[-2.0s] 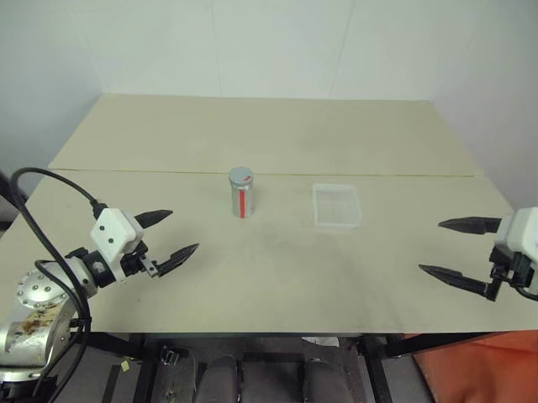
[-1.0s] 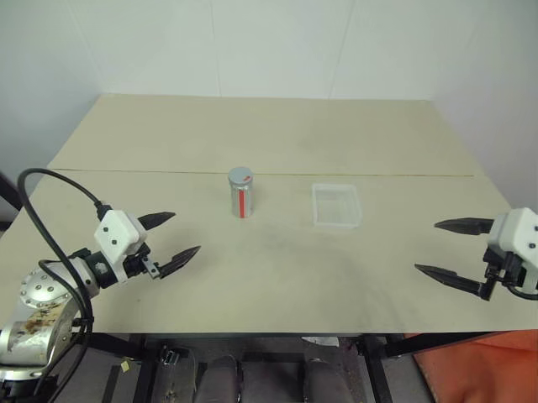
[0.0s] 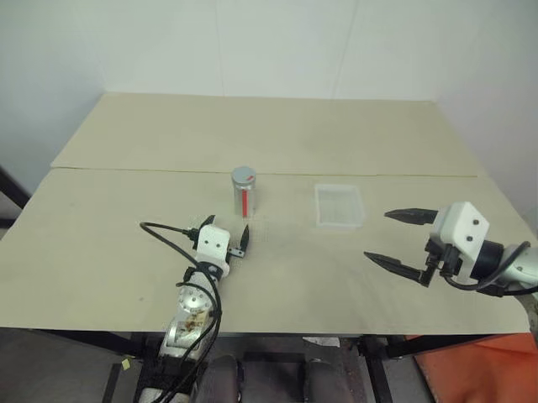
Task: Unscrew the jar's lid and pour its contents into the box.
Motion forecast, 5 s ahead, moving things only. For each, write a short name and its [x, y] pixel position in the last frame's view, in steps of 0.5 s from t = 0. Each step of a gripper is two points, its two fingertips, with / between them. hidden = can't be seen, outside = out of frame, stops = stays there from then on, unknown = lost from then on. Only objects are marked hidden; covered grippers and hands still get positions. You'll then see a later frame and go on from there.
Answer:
silver jar with red stripe: [242, 196] [242, 196] [242, 196] [243, 195] [262, 196] [292, 199] [299, 203] [302, 206] [304, 209] [299, 227] [301, 228]
gray lid with red mark: [241, 175] [241, 175] [241, 175] [242, 175] [264, 175] [299, 175] [306, 181] [308, 184] [309, 187] [303, 206] [305, 207]
left gripper: [214, 215]/[248, 224] [227, 196]/[259, 205] [231, 188]/[260, 194] [231, 187]/[256, 190] [253, 186]/[274, 194] [288, 186]/[306, 202] [296, 191]/[312, 211] [298, 194]/[313, 215] [301, 197]/[315, 219] [303, 215]/[314, 239] [303, 216]/[315, 240]
right gripper: [384, 214]/[363, 252] [379, 210]/[360, 249] [380, 208]/[361, 247] [381, 210]/[361, 248] [361, 190]/[335, 225] [325, 156]/[292, 185] [316, 164]/[284, 187] [313, 169]/[285, 190] [311, 174]/[286, 192] [294, 190]/[282, 221] [299, 187]/[297, 226]

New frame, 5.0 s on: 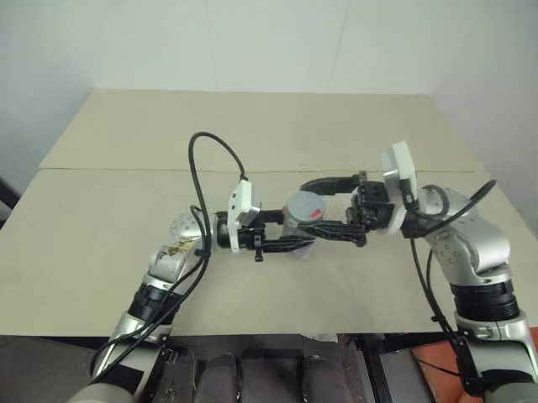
right gripper: [299, 187]/[297, 226] [331, 172]/[314, 212] [319, 171]/[299, 210] [312, 172]/[290, 209] [320, 175]/[297, 212] [314, 175]/[291, 212] [308, 175]/[285, 211] [314, 181]/[291, 214] [340, 183]/[315, 214] [330, 173]/[305, 213] [308, 185]/[287, 221]

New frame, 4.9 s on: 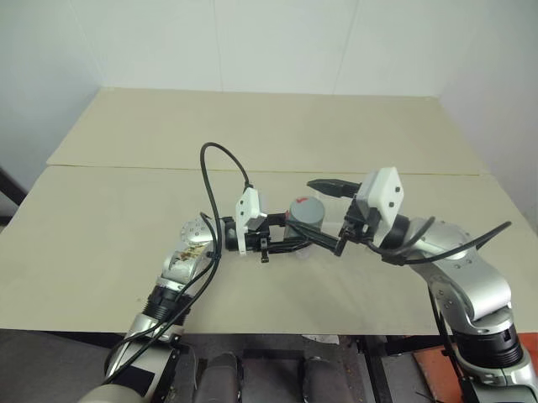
silver jar with red stripe: [303, 230] [303, 230] [302, 231] [303, 232] [304, 233] [305, 233] [305, 233] [302, 211] [298, 190] [303, 170] [324, 154]
gray lid with red mark: [307, 211] [307, 210] [305, 211] [308, 213] [309, 214] [309, 213] [309, 211] [349, 228] [388, 244] [410, 255] [411, 256]
left gripper: [304, 218]/[315, 241] [303, 218]/[314, 241] [303, 219]/[314, 241] [305, 220]/[316, 243] [306, 221]/[317, 244] [306, 220]/[317, 244] [306, 220]/[317, 244] [300, 201]/[312, 222] [294, 182]/[307, 200] [299, 164]/[312, 177] [326, 153]/[337, 151]
right gripper: [306, 184]/[285, 220] [318, 188]/[297, 224] [340, 190]/[318, 223] [326, 191]/[306, 228] [313, 193]/[296, 229] [309, 194]/[294, 227] [305, 194]/[292, 222] [352, 214]/[332, 232] [399, 235]/[372, 243] [433, 223]/[394, 234] [411, 220]/[373, 232]

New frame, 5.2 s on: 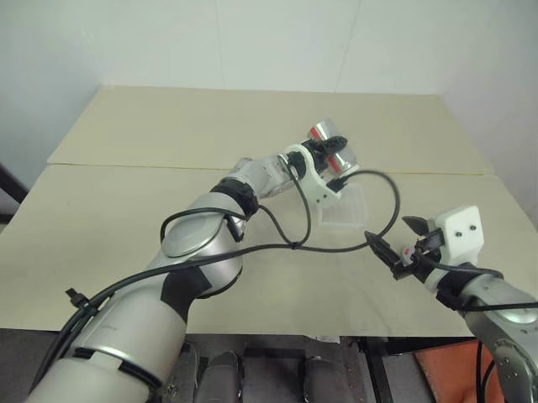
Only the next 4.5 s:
silver jar with red stripe: [333, 148] [333, 158] [318, 160] [284, 169] [254, 181] [249, 187] [246, 187] stops
small brown piece: hidden [335, 212] [344, 221] [342, 221] [342, 221] [342, 221] [341, 221] stops
left gripper: [337, 149]/[347, 141] [340, 158]/[349, 154] [323, 165]/[327, 144] [276, 166]/[297, 167] [243, 176]/[267, 181] [234, 182]/[264, 190] [227, 193]/[254, 205] [196, 223]/[217, 245] [182, 238]/[190, 277] [175, 243]/[182, 280]
right gripper: [402, 218]/[365, 232] [413, 224]/[374, 236] [415, 222]/[376, 233] [403, 220]/[366, 233] [389, 215]/[354, 228] [386, 214]/[351, 228] [384, 214]/[350, 230] [391, 227]/[363, 251] [432, 242]/[413, 284] [423, 249]/[407, 291]

